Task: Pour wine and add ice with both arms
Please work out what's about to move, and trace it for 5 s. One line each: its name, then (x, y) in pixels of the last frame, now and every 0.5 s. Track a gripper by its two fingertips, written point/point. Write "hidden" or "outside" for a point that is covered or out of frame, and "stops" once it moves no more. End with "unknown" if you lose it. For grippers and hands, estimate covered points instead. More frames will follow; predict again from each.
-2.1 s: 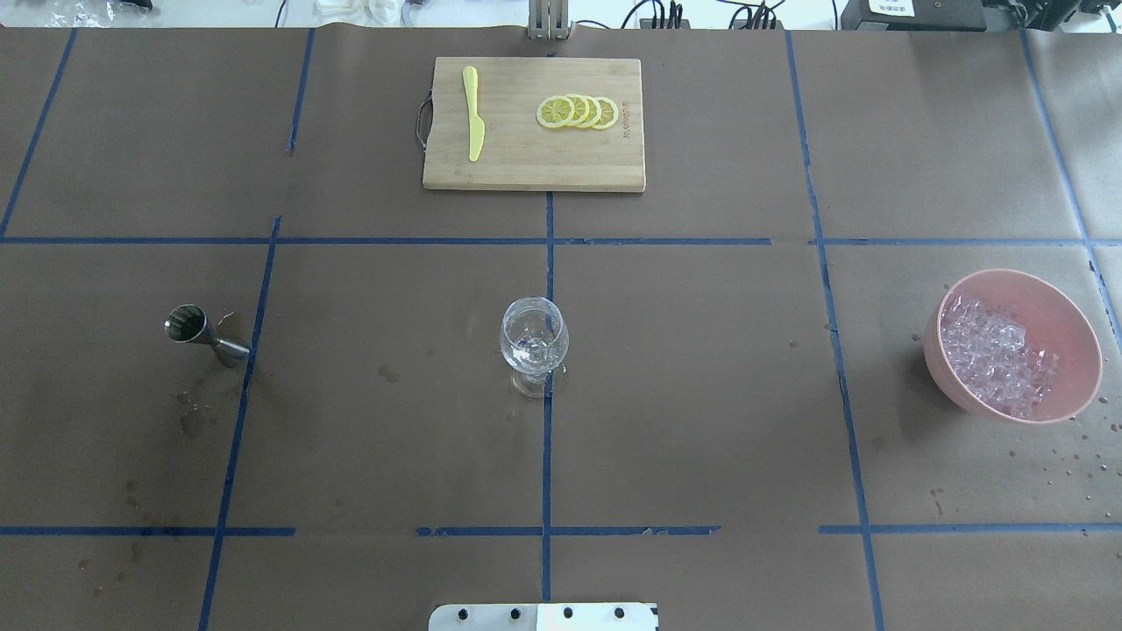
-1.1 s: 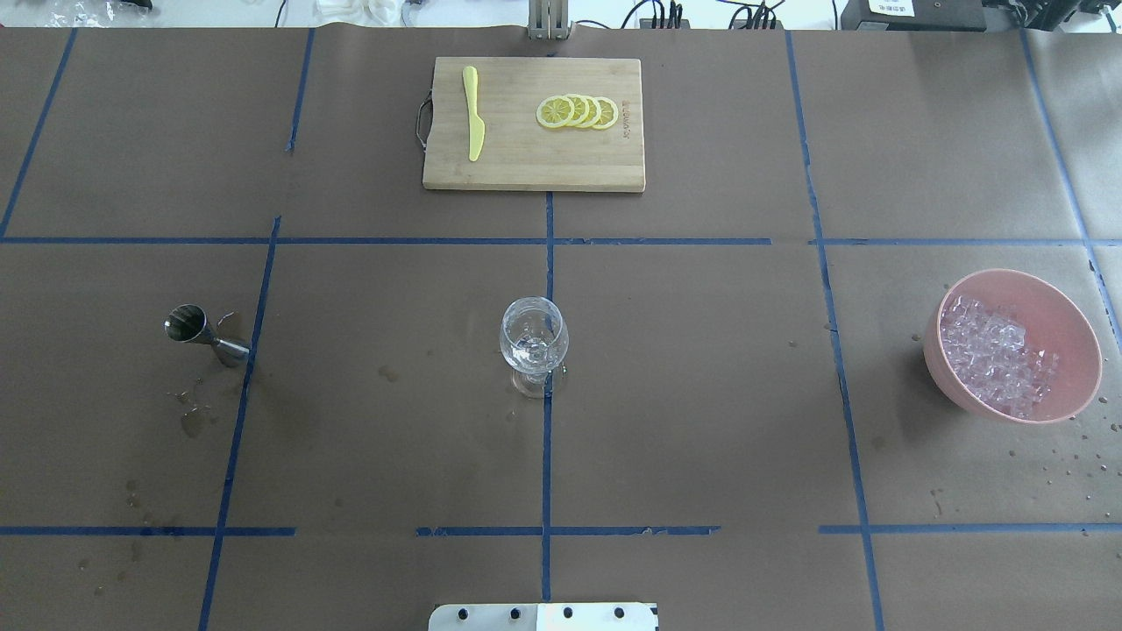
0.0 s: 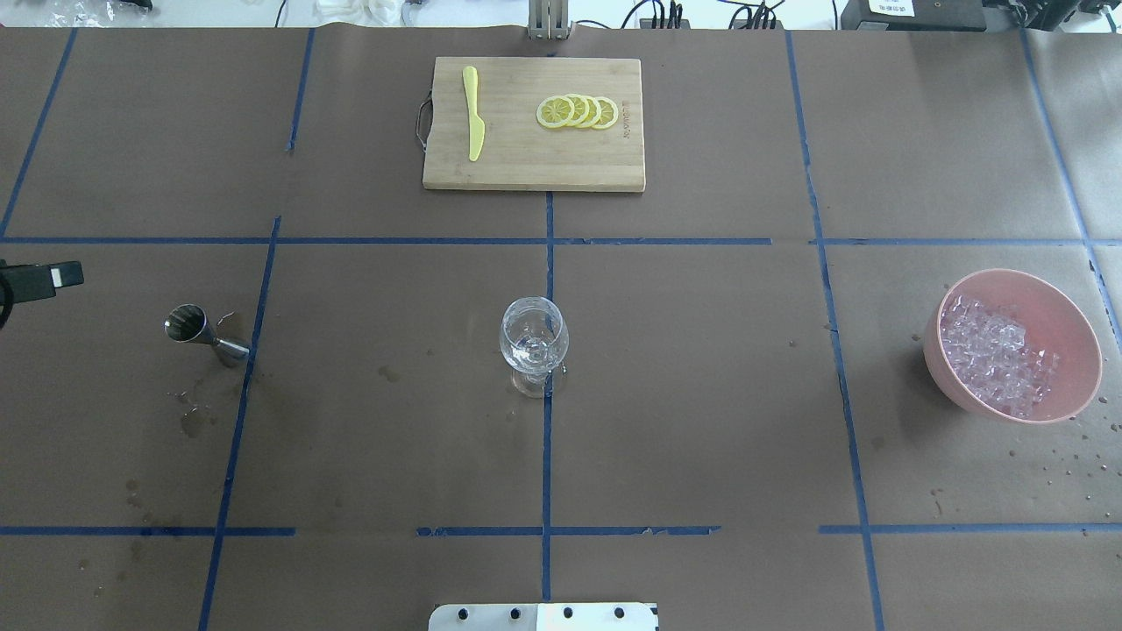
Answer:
robot's left gripper: (6, 269)/(75, 272) (82, 345)/(155, 343) (116, 376)/(189, 374) (143, 373)/(213, 371) (178, 364)/(247, 362) (187, 355)/(256, 353) (188, 348)/(257, 346) (185, 333)/(254, 329) (187, 329)/(253, 325) (199, 324)/(248, 322) (203, 321)/(242, 319)

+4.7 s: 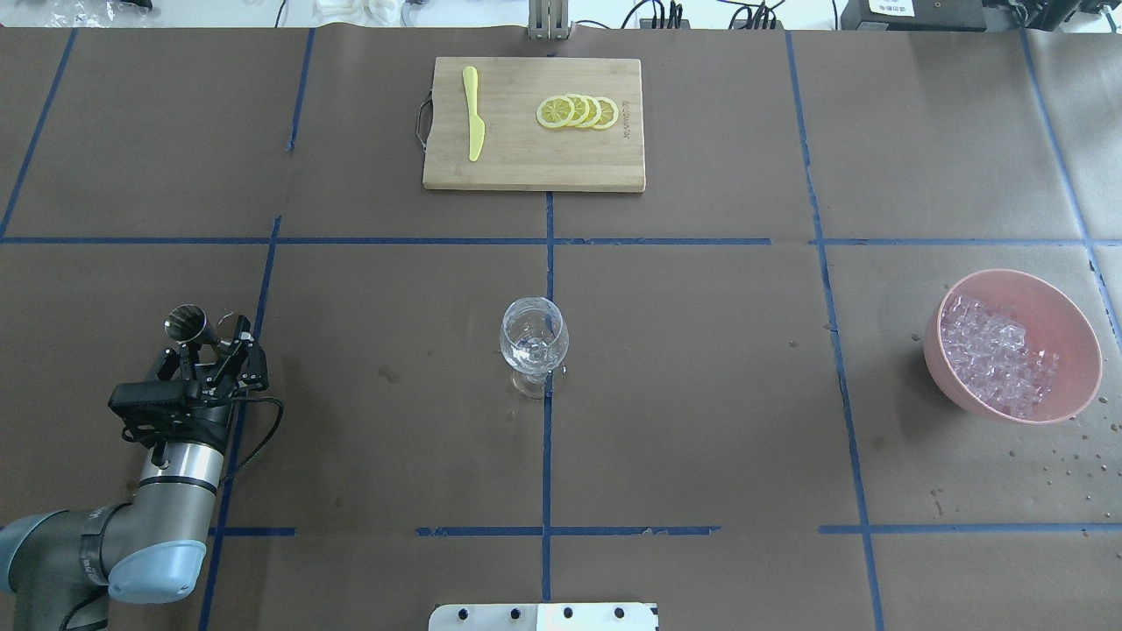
steel jigger: (207, 337) (207, 337) (206, 331) (206, 325) (217, 299) (238, 261) (290, 228) (335, 217) (377, 231) (417, 250) (441, 270)
robot's left gripper: (202, 323)/(245, 320) (206, 320)/(236, 318) (205, 320)/(229, 318) (214, 315)/(229, 313) (230, 299)/(246, 298) (250, 251)/(266, 251) (302, 217)/(320, 217) (344, 204)/(363, 207) (399, 225)/(418, 230) (424, 234)/(442, 242) (435, 255)/(452, 264)

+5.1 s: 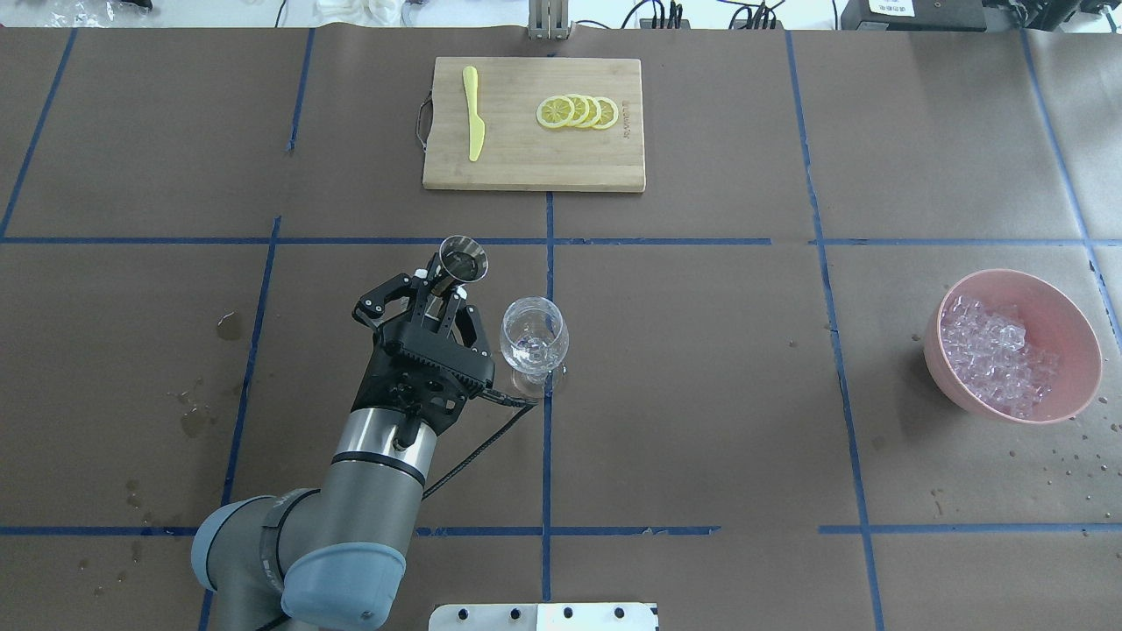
steel jigger: (444, 275) (456, 316) (461, 324) (473, 321) (463, 314) (449, 304) (441, 298) (433, 297) (417, 291) (366, 278) (285, 273)
robot's left gripper: (438, 261)/(455, 270) (455, 297)/(470, 306) (453, 296)/(467, 306) (464, 293)/(476, 304) (454, 280)/(464, 291) (443, 268)/(449, 279) (437, 262)/(441, 272) (431, 263)/(436, 273) (409, 255)/(418, 266) (367, 241)/(377, 251) (277, 241)/(289, 250)
robot's right gripper: outside outside outside outside outside outside outside outside (1119, 210)/outside (1104, 219)/outside (1068, 234)/outside

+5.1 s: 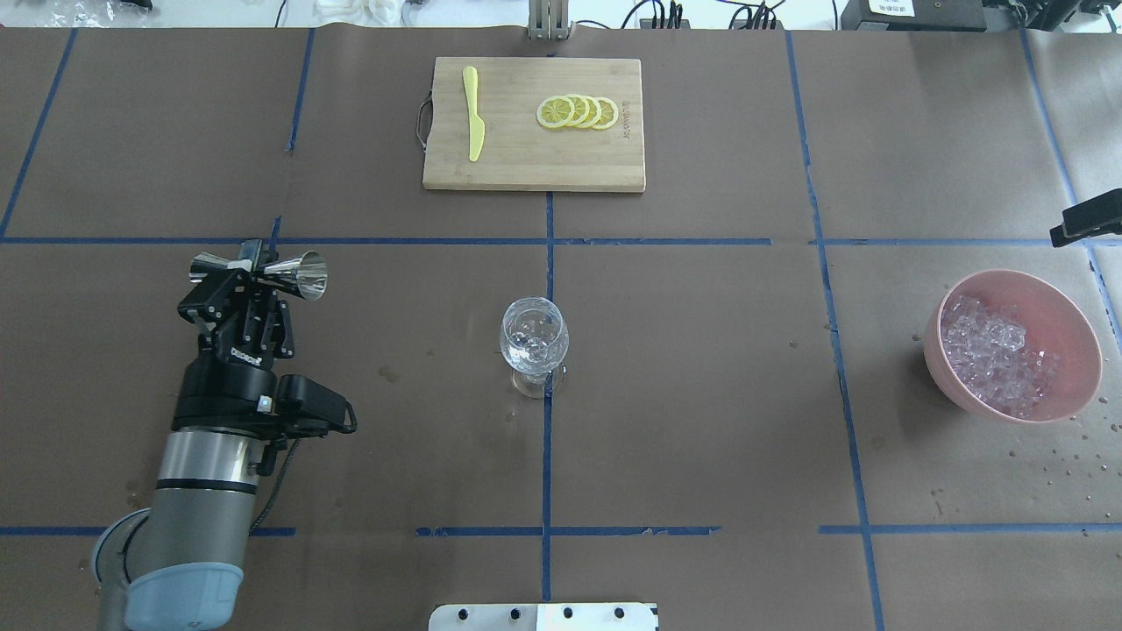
steel jigger: (263, 273) (171, 275) (139, 276) (126, 277) (121, 277) (110, 278) (114, 289) (135, 312) (149, 326) (157, 328) (172, 331)
clear ice cube: (1015, 342) (1015, 342) (1015, 342) (1015, 342) (1015, 342) (1015, 342) (1020, 338) (1029, 331) (1030, 322) (1037, 300) (1055, 280)
robot's left gripper: (253, 241)/(265, 250) (159, 242)/(174, 251) (120, 246)/(136, 255) (117, 246)/(133, 255) (118, 245)/(134, 254) (110, 244)/(126, 253) (85, 249)/(102, 258) (127, 285)/(145, 293) (152, 306)/(169, 313) (172, 316)/(189, 321) (207, 320)/(223, 323)
robot's right gripper: (1054, 240)/outside (994, 286)/(1059, 288) (981, 308)/(1045, 314) (981, 322)/(1038, 327) (985, 334)/(1026, 338) (996, 336)/(1012, 337) (1011, 334)/(1028, 335) (1017, 323)/(1034, 324) (1016, 318)/(1033, 319) (1026, 288)/(1043, 289) (1066, 241)/(1082, 243)

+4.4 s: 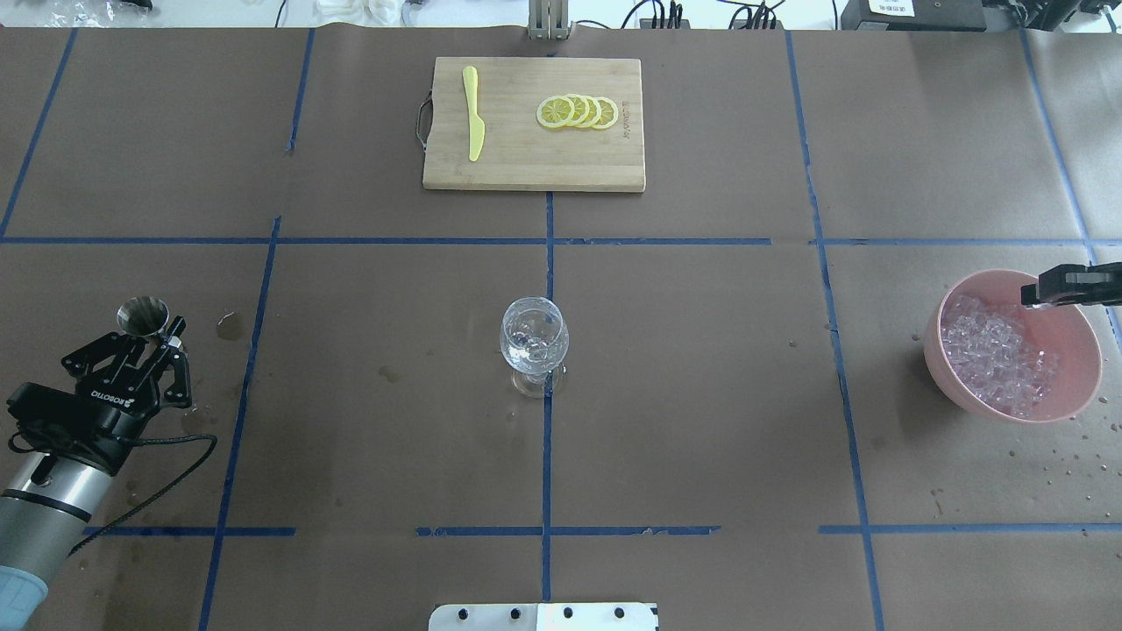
steel jigger: (154, 328) (170, 330) (185, 333) (196, 335) stops
clear ice cube: (1034, 303) (1052, 283) (1070, 263) (1081, 245) (1073, 234) (1055, 223) (1012, 211) (963, 208) (903, 219) (843, 231) (793, 241)
robot's left gripper: (167, 315)/(184, 320) (207, 320)/(223, 323) (202, 320)/(218, 324) (207, 322)/(223, 325) (211, 324)/(225, 326) (210, 324)/(225, 327) (206, 326)/(221, 328) (206, 325)/(220, 328) (206, 325)/(220, 327) (203, 323)/(222, 326) (200, 317)/(224, 321)
robot's right gripper: (1023, 295)/(1040, 296) (1063, 244)/(1080, 247) (1070, 236)/(1086, 239) (1071, 236)/(1087, 239) (1070, 235)/(1086, 238) (1039, 201)/(1054, 206) (996, 190)/(1010, 195) (953, 193)/(967, 198) (887, 194)/(901, 200) (821, 216)/(836, 221) (768, 231)/(784, 235)

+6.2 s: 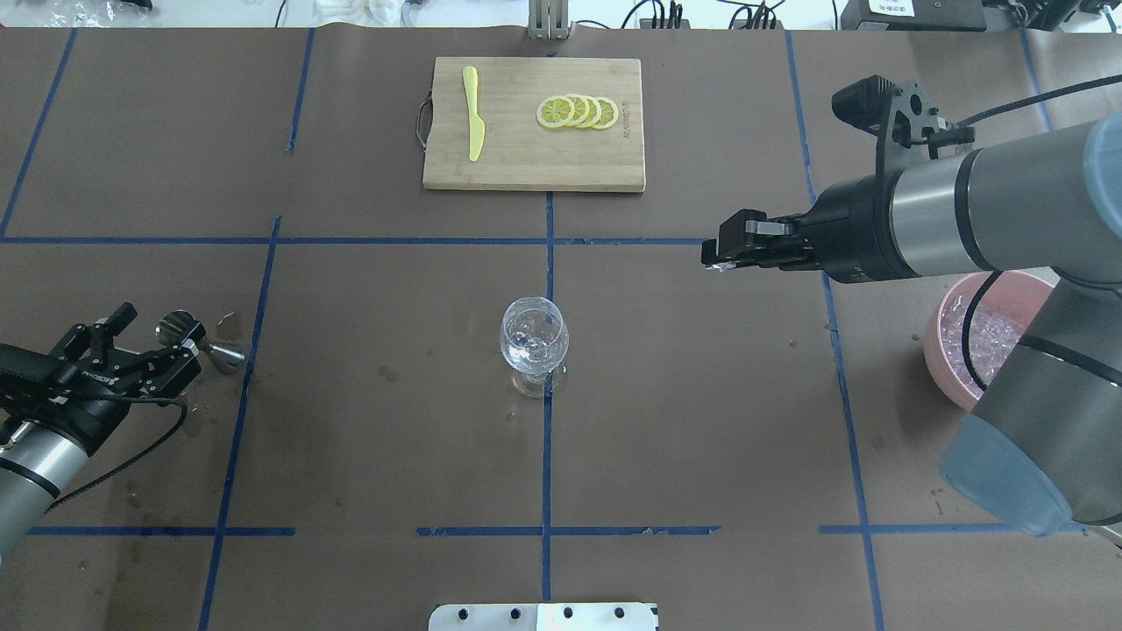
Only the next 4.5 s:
clear ice cube: (719, 265) (715, 272) (669, 288) (608, 307) (567, 324) (528, 340) stops
robot's left gripper: (137, 309)/(201, 326) (153, 315)/(214, 335) (137, 303)/(199, 327) (93, 252)/(158, 277) (46, 194)/(116, 225) (37, 174)/(107, 205) (32, 177)/(103, 208) (29, 178)/(100, 208) (12, 154)/(84, 180) outside/(52, 137)
robot's right gripper: (704, 253)/(722, 257) (703, 258)/(720, 262) (673, 284)/(690, 286) (586, 296)/(606, 298) (540, 317)/(560, 318) (526, 335)/(546, 335) (507, 323)/(542, 326) (500, 302)/(574, 310) (576, 251)/(656, 259) (690, 217)/(766, 213)

